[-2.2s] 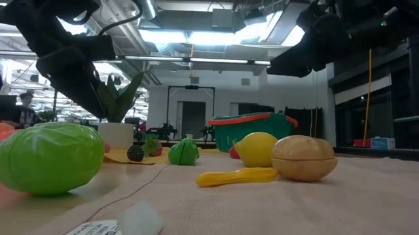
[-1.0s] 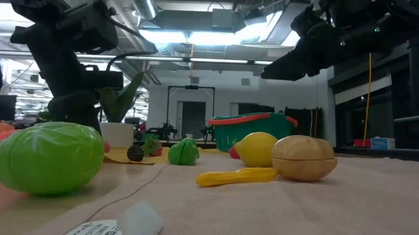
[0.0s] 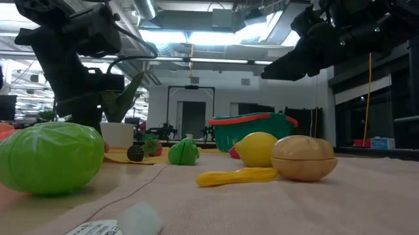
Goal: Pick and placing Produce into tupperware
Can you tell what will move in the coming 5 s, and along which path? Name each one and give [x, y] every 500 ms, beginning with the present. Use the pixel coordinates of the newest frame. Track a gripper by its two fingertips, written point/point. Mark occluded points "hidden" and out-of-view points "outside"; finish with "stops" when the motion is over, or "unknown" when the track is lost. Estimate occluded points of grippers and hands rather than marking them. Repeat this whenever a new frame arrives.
pink toy fruit: [100, 148] [100, 148] [100, 148] [104, 137] [109, 127] [140, 93] [172, 60] [182, 57] [193, 54] stops
robot's left gripper: [101, 146]/[102, 151] [99, 147]/[100, 152] [99, 148]/[100, 151] [101, 145]/[102, 146] [108, 128]/[108, 128] [134, 85]/[134, 83] [175, 64]/[174, 60] [197, 60]/[196, 56] stops
robot's right gripper: [264, 70]/[261, 76] [264, 70]/[261, 76] [264, 70]/[261, 76] [264, 70]/[261, 76] [264, 70]/[261, 76] [266, 67]/[260, 74] [267, 51]/[258, 55] [240, 40]/[232, 43] [200, 39]/[197, 42] [199, 42]/[197, 44] [195, 47]/[194, 49]

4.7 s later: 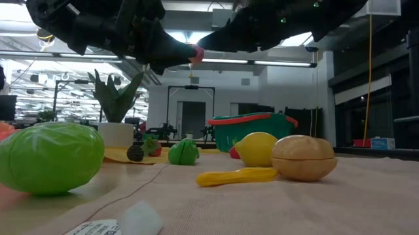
pink toy fruit: [195, 54] [194, 55] [194, 54] [194, 54] [195, 53] [203, 50] [225, 58] [249, 69] [259, 79] [256, 89] [256, 93]
robot's left gripper: [197, 59]/[197, 55] [197, 60]/[196, 57] [197, 56]/[196, 53] [197, 58]/[195, 54] [198, 59]/[196, 53] [184, 53]/[180, 45] [173, 64]/[168, 57] [171, 72]/[169, 69] [173, 75]/[172, 72] stops
robot's right gripper: [198, 44]/[197, 46] [195, 50]/[194, 51] [195, 53]/[195, 54] [195, 52]/[195, 53] [196, 50]/[196, 50] [203, 46]/[202, 47] [223, 55]/[223, 55] [249, 68]/[250, 68] [258, 78]/[260, 78] [254, 88]/[255, 88] [254, 92]/[255, 92]

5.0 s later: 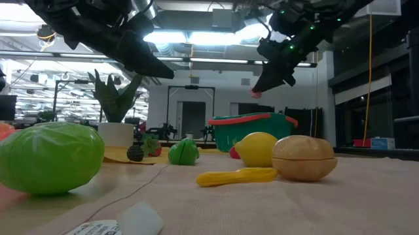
pink toy fruit: [256, 93] [254, 102] [252, 109] hidden hidden hidden hidden hidden hidden hidden hidden
robot's left gripper: [173, 77]/[173, 75] [173, 77]/[173, 75] [173, 78]/[172, 76] [172, 79]/[171, 77] [172, 79]/[171, 77] [170, 82]/[169, 80] [170, 82]/[169, 80] [170, 82]/[169, 80] [170, 77]/[169, 75] [149, 54]/[145, 49] [132, 52]/[121, 45]
robot's right gripper: [254, 92]/[255, 92] [253, 95]/[254, 95] [250, 113]/[251, 114] [251, 129]/[251, 129] [249, 127]/[251, 129] [248, 127]/[251, 129] [250, 127]/[252, 130] [247, 126]/[252, 130] [240, 109]/[245, 114] [246, 60]/[247, 67] [259, 51]/[255, 59]

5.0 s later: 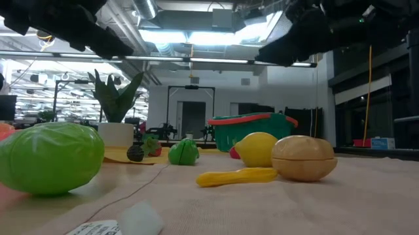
robot's left gripper: [132, 52]/[121, 45] [132, 50]/[122, 42] [133, 55]/[123, 47] [138, 76]/[128, 69] stops
robot's right gripper: [259, 51]/[255, 59] [259, 58]/[254, 68] [257, 86]/[252, 95] [261, 97]/[255, 102] [256, 133]/[253, 133] [252, 154]/[249, 150] [254, 157]/[252, 153] [252, 155]/[251, 152] [252, 155]/[251, 152] [252, 156]/[250, 154] [244, 160]/[242, 157]

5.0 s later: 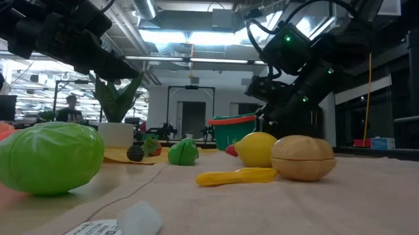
red toy cherry: [232, 150] [233, 151] [233, 151] [234, 151] [233, 151] [240, 129] [253, 95] [268, 76] [280, 70] [282, 82] [274, 86]
robot's left gripper: [138, 75]/[129, 69] [138, 76]/[129, 70] [138, 76]/[129, 70] [137, 78]/[127, 72] [137, 78]/[127, 72] [137, 78]/[127, 72] [137, 77]/[128, 71] [140, 72]/[130, 66] [144, 73]/[137, 68] [146, 77]/[142, 73] [146, 78]/[143, 75]
robot's right gripper: [244, 160]/[242, 157] [244, 159]/[243, 156] [245, 156]/[244, 154] [247, 157]/[246, 155] [247, 156]/[247, 156] [246, 118]/[246, 118] [265, 98]/[265, 99] [277, 81]/[277, 81] [287, 80]/[287, 80] [287, 90]/[287, 90] [278, 92]/[278, 92]

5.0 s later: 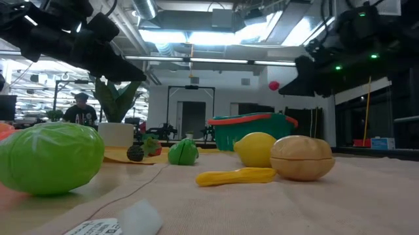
red toy cherry: [274, 86] [258, 92] [252, 97] [257, 97] hidden hidden hidden hidden hidden hidden hidden
robot's left gripper: [146, 78]/[143, 75] [146, 78]/[143, 75] [145, 81]/[141, 78] [145, 81]/[141, 78] [145, 81]/[141, 78] [145, 81]/[141, 78] [144, 82]/[141, 79] [144, 82]/[141, 79] [142, 74]/[137, 70] [137, 68]/[129, 63] [140, 74]/[131, 67]
robot's right gripper: [278, 92]/[278, 92] [258, 96]/[258, 96] [257, 100]/[257, 100] [266, 100]/[266, 100] [257, 116]/[257, 116] [251, 129]/[251, 129] [251, 130]/[251, 130] [247, 116]/[252, 119] [235, 88]/[238, 91] [243, 81]/[243, 85] [239, 69]/[238, 74]

